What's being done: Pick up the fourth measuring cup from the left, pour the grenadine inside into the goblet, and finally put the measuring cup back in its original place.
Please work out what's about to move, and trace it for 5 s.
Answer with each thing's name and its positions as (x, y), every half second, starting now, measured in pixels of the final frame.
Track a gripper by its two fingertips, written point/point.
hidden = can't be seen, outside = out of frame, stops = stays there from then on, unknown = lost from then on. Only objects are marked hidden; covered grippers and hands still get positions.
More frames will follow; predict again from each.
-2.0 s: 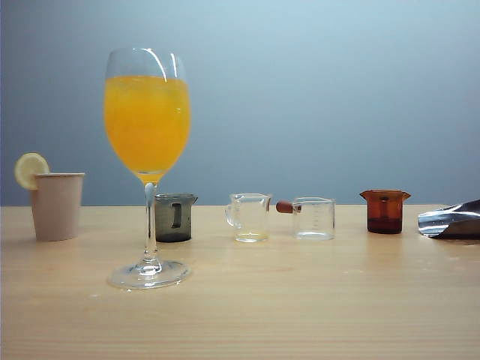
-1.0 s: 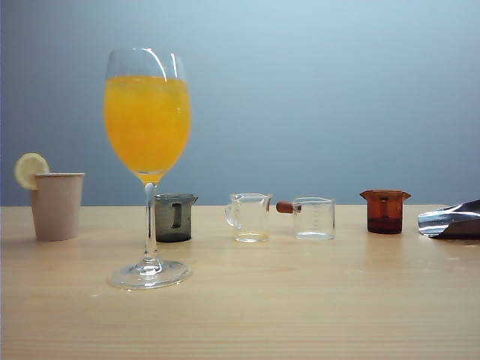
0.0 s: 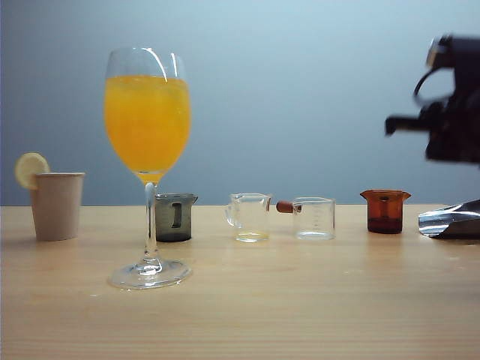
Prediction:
amber measuring cup: (385, 211) (385, 211) (383, 211) (376, 210) (373, 209) (372, 209) (373, 209) (376, 209) (372, 205) (355, 180) (309, 110)
clear measuring cup with wooden handle: (312, 218) (312, 218) (309, 217) (301, 214) (299, 214) (293, 223) stops
robot's left gripper: outside outside outside (94, 12)/(94, 12) (92, 14)/(92, 14) (92, 14)/(92, 14) (92, 14)/(92, 14) (93, 17)/(93, 17) (92, 18)/(92, 18) (90, 23)/(90, 23) outside
robot's right gripper: (425, 154)/(428, 154) (356, 195)/(414, 198) (348, 208)/(401, 208) (343, 208)/(395, 208) (339, 226)/(390, 220) (348, 219)/(399, 213) (367, 209)/(412, 204) (353, 220)/(394, 215) (357, 214)/(381, 212) (346, 184)/(368, 183) (298, 118)/(319, 121)

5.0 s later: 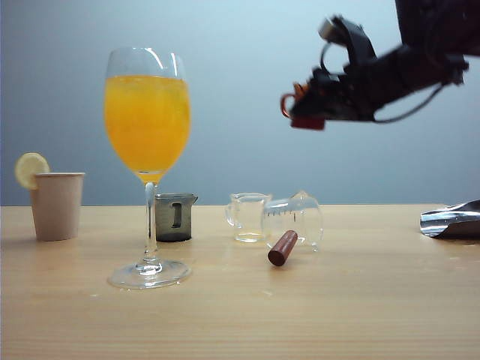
amber measuring cup: (307, 106) (244, 66) (215, 50) (188, 43) (189, 49) (186, 45) (172, 32) (168, 26) (167, 23) (166, 11) (152, 17)
robot's right gripper: (296, 115)/(317, 118) (225, 67)/(250, 75) (189, 52)/(216, 55) (169, 52)/(197, 52) (171, 58)/(197, 53) (171, 58)/(195, 50) (159, 47)/(180, 31) (159, 41)/(177, 20) (160, 40)/(175, 14) (161, 26)/outside (149, 34)/outside

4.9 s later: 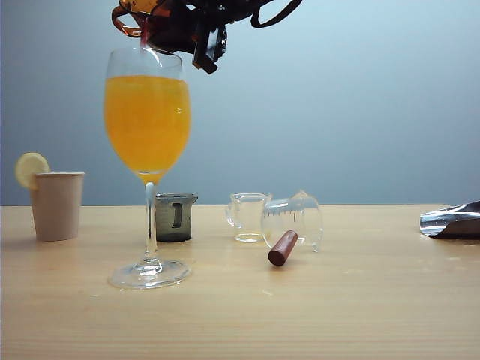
robot's right gripper: (149, 35)/(159, 1) (150, 35)/outside (150, 35)/outside (151, 36)/outside (151, 36)/outside (152, 36)/outside (151, 34)/outside (150, 34)/outside (151, 35)/outside stops

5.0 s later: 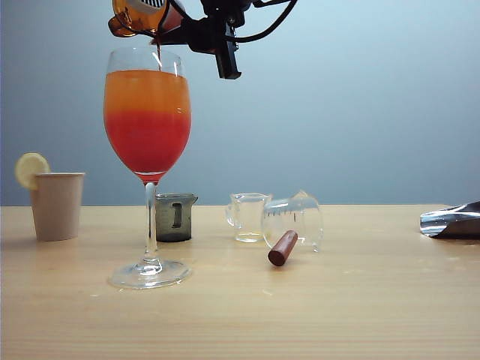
amber measuring cup: (150, 9) (148, 9) (148, 9) (143, 8) (141, 7) (139, 9) (155, 5) (210, 19) (274, 78) (338, 137) (356, 191)
robot's right gripper: (153, 35)/outside (154, 35)/outside (153, 34)/outside (147, 31)/outside (146, 31)/outside (141, 30)/outside (144, 16)/outside (182, 8)/(209, 10) (259, 70)/(283, 74) (337, 126)/(364, 125) (340, 204)/(369, 203)

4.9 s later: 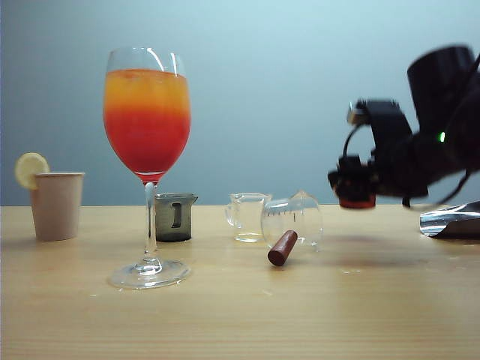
amber measuring cup: (356, 186) (355, 203) (354, 215) stops
robot's right gripper: (338, 186)/(366, 184) (343, 218)/(372, 218) (331, 218)/(379, 220) (340, 205)/(392, 203) (416, 135)/(419, 136) outside outside outside outside outside outside

